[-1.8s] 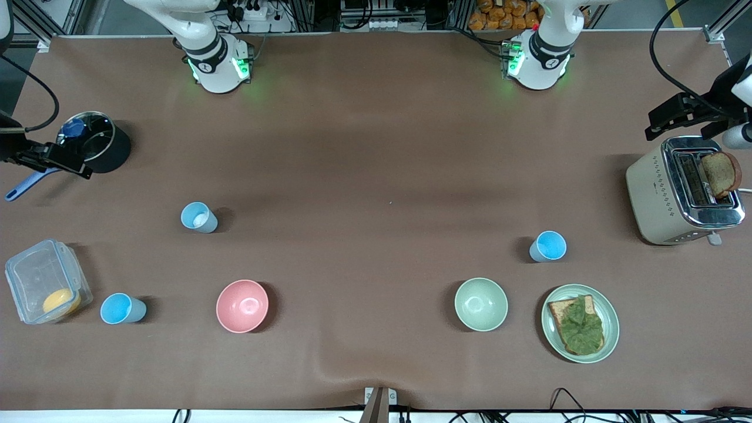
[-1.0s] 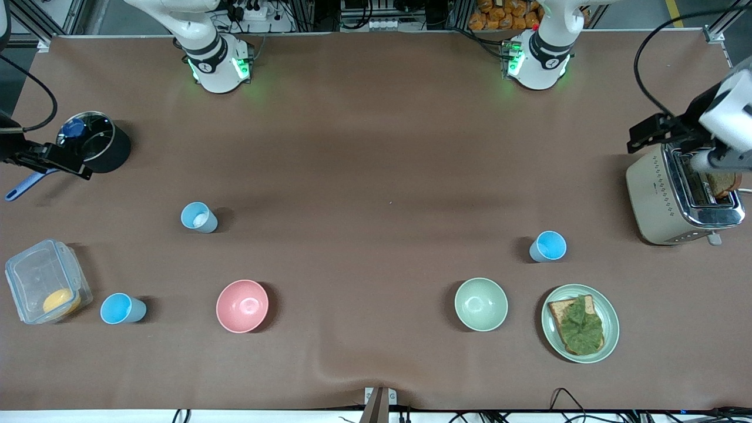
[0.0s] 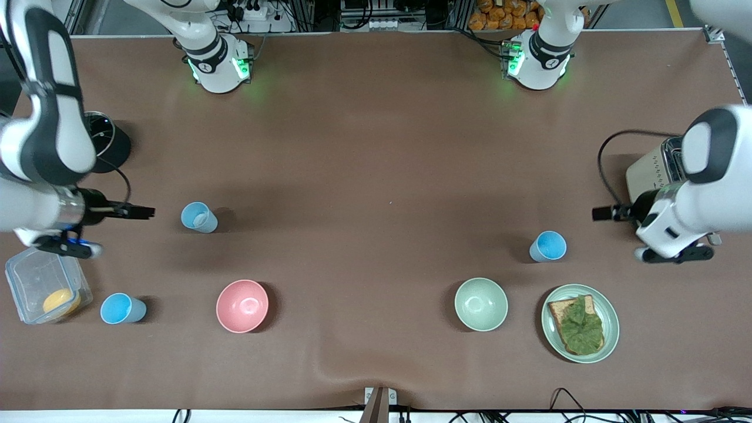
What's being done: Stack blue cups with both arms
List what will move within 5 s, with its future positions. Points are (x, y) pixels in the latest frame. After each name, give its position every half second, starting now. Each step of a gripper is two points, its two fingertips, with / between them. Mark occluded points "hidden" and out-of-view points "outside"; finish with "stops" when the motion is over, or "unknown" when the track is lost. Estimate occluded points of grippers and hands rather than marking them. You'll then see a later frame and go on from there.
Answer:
pale blue cup: (199, 217) (199, 217) (199, 217) (199, 216) (211, 212) (257, 202) (323, 187) (352, 186) (365, 190) stops
bright blue cup: (548, 247) (548, 247) (548, 247) (549, 245) (550, 244) (551, 245) (553, 247) (541, 246) (523, 244) (475, 235) (405, 203)
robot's left gripper: (594, 217)/(633, 214) (562, 245)/(594, 242) (549, 245)/(579, 243) (554, 245)/(565, 244) (558, 245)/(559, 245) (558, 246)/(560, 245) (559, 247)/(561, 246) (571, 253)/(573, 253) (533, 243)/(534, 242) (488, 233)/(490, 232) (409, 200)/(411, 199)
robot's right gripper: (119, 206)/(152, 212) (150, 218)/(179, 222) (168, 213)/(194, 215) (181, 211)/(187, 211) (187, 209)/(187, 209) (245, 205)/(246, 205) (316, 181)/(317, 181) (354, 185)/(355, 185) (353, 186)/(361, 188) (301, 174)/(334, 183) (188, 204)/(224, 217)

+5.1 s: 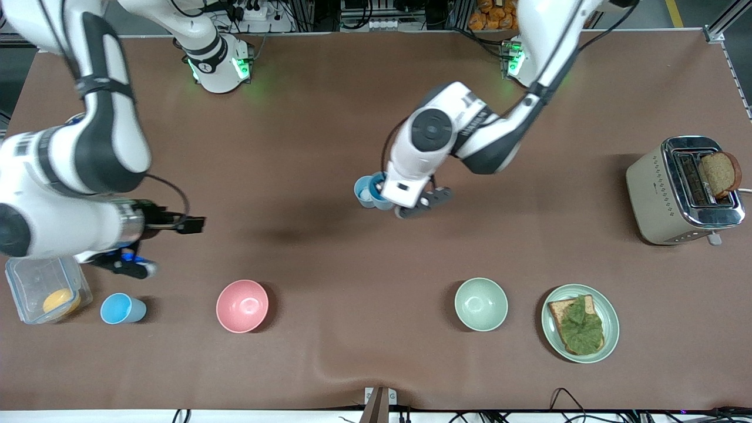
bright blue cup: (383, 192) (371, 186) (369, 186) (369, 186) hidden (369, 186) stops
robot's left gripper: (392, 188)/(394, 187) (381, 180)/(383, 180) (376, 175)/(378, 174) (374, 178)/(379, 176) (365, 199)/(393, 188) (446, 229)/(481, 211) (547, 230)/(579, 206) (567, 200)/(604, 181) (588, 170)/(634, 161) (605, 147)/(655, 147) (632, 148)/(681, 146)
robot's right gripper: (165, 211)/(201, 221) (110, 218)/(148, 223) (55, 208)/(100, 204) (38, 174)/(85, 173) (21, 151)/(69, 152) (19, 165)/(67, 165) (31, 166)/(77, 166) (36, 164)/(82, 163) stops

